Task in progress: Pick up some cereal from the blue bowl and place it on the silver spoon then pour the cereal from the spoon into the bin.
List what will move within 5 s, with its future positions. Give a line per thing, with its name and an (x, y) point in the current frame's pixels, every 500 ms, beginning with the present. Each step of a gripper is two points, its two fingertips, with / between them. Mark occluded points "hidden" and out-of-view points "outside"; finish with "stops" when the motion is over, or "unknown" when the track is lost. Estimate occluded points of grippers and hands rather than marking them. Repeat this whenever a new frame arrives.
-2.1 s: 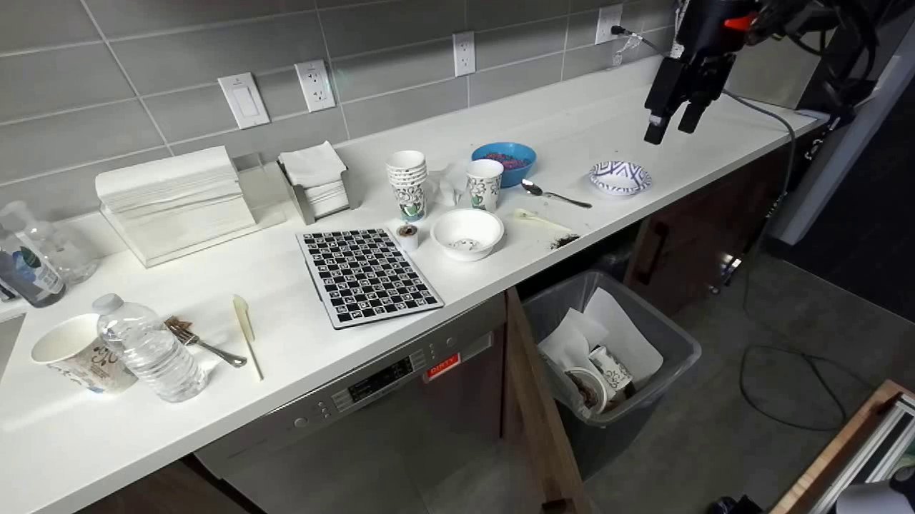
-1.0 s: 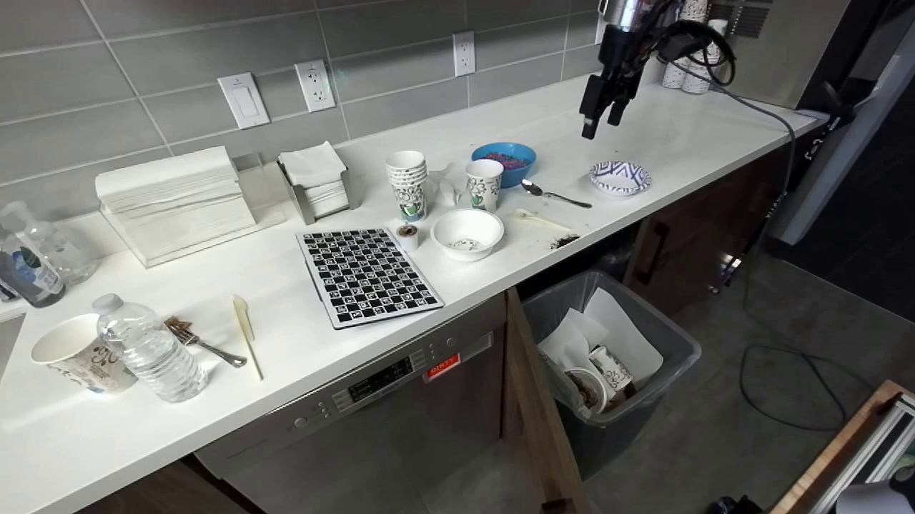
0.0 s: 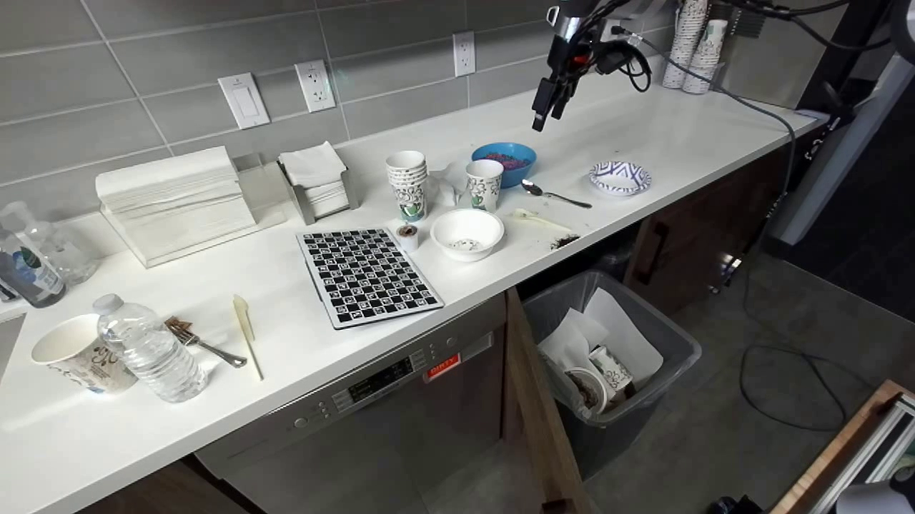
gripper: (555, 118)/(539, 130) (538, 121)/(520, 134) (526, 132)/(508, 144) (519, 144)/(501, 155) (517, 150)/(500, 162) (515, 154)/(498, 167) (518, 156)/(501, 170) (517, 162)/(503, 173) (511, 167)/(507, 170) (511, 166)/(508, 168) (506, 152)/(503, 154)

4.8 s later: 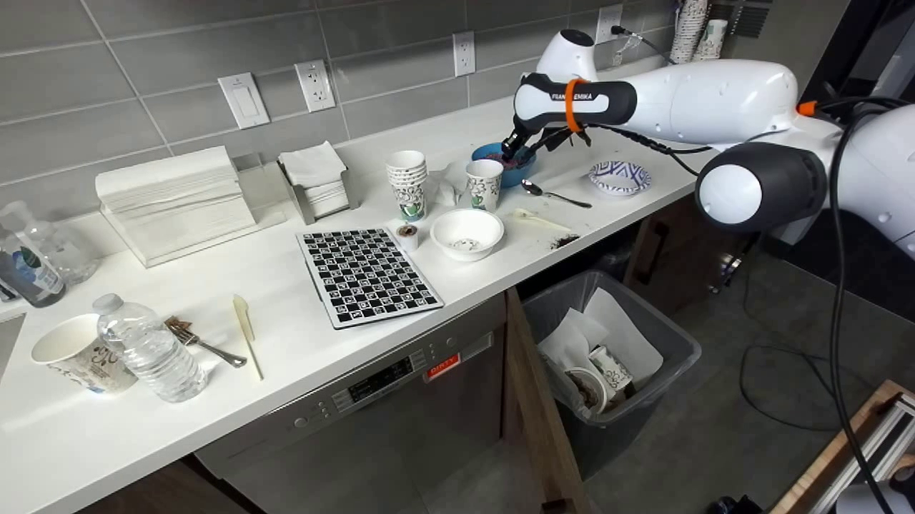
gripper: (508, 158)/(505, 160) (507, 142)/(504, 145) (518, 143)/(515, 145) (528, 154)/(525, 156) (532, 169)/(529, 171) (536, 176)/(533, 178) (539, 182)/(536, 183) stops

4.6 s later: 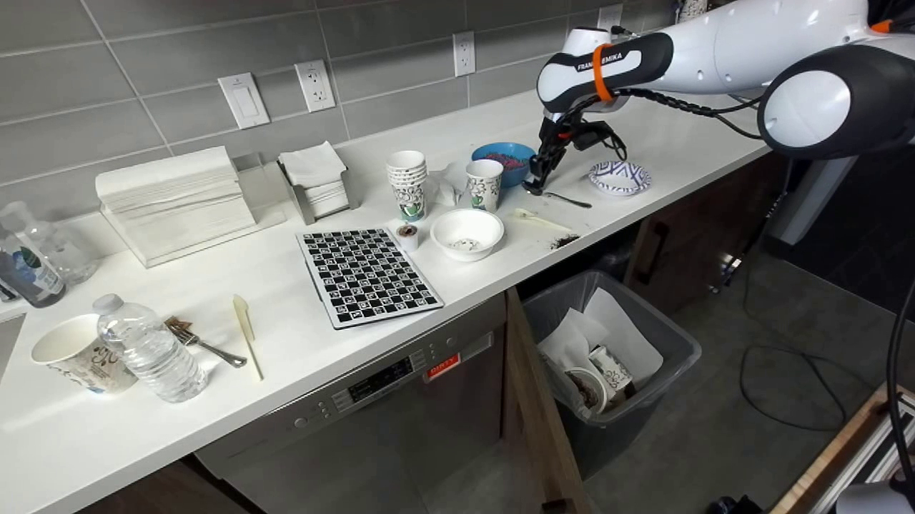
gripper: (539, 186)/(537, 188) (543, 185)/(535, 190) (548, 176)/(530, 186) (545, 155)/(526, 167) (535, 138)/(518, 152) (524, 153)/(509, 167) (517, 154)/(502, 167) (515, 154)/(500, 168) (512, 162)/(501, 172) stops

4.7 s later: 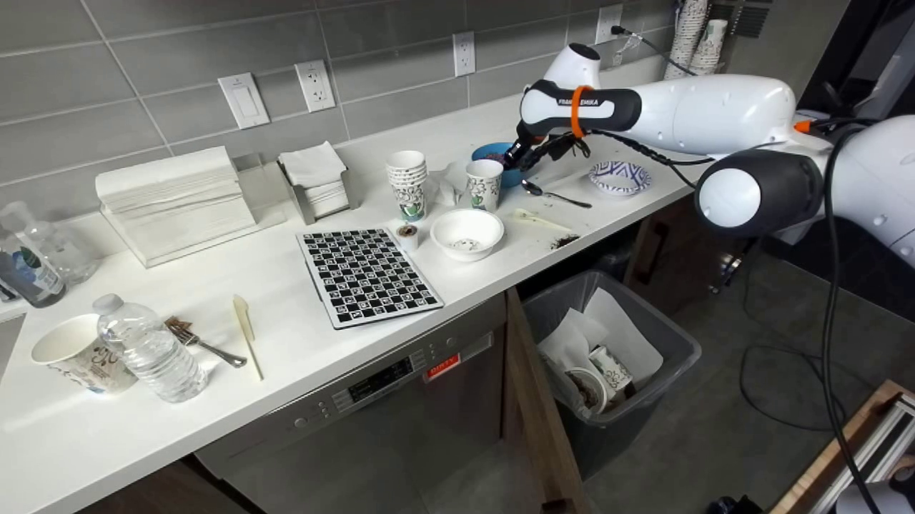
small cereal pieces: hidden hidden (509, 141) (513, 146) (519, 153) (523, 160) (527, 167) (531, 175) (533, 183) hidden hidden
gripper: (507, 168)/(505, 170) (506, 154)/(504, 156) (507, 141)/(505, 142) (513, 146)/(511, 147) (520, 154)/(518, 156) (530, 162)/(528, 164) (532, 170)/(530, 172) (534, 177)/(532, 178) (538, 183)/(535, 184) stops

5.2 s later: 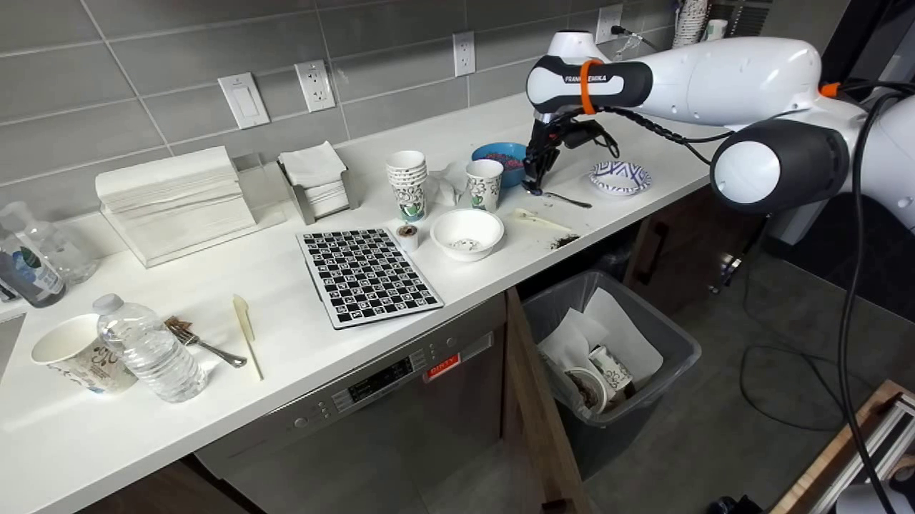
gripper: (536, 188)/(533, 189) (535, 187)/(532, 188) (535, 189)/(533, 191) (540, 184)/(528, 191) (541, 175)/(524, 184) (546, 160)/(528, 171) (547, 160)/(528, 171) (565, 174)/(548, 188) (565, 183)/(549, 200) (566, 185)/(550, 204) (577, 184)/(559, 203)

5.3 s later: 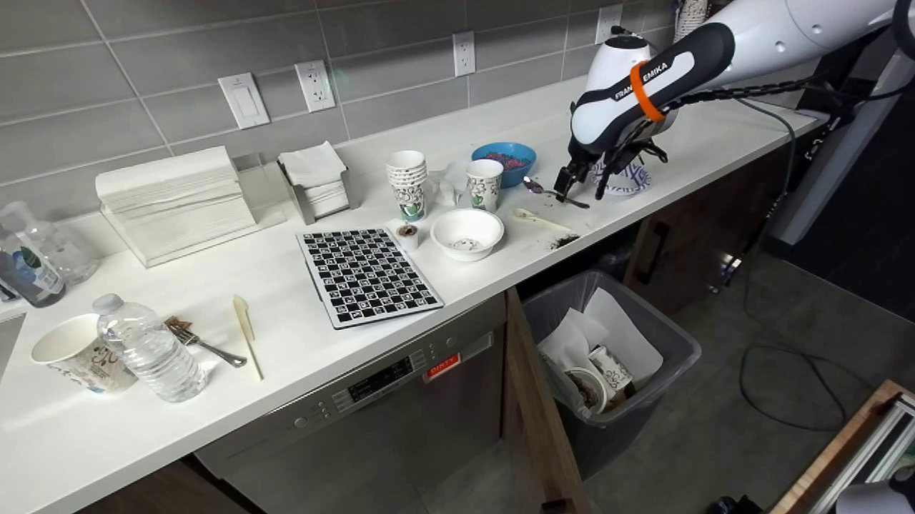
silver spoon: (550, 194) (550, 194) (550, 194) (550, 194) (550, 194) (551, 193) (553, 191) (554, 191) (559, 190) (565, 189) (570, 191)
gripper: (578, 182)/(560, 200) (578, 181)/(562, 197) (575, 182)/(561, 197) (570, 185)/(557, 199) (563, 190)/(551, 203) (558, 191)/(552, 197) (553, 192)/(552, 194) (553, 192)/(552, 194) (560, 191)/(559, 193) (566, 190)/(565, 192) (575, 194)/(574, 196)

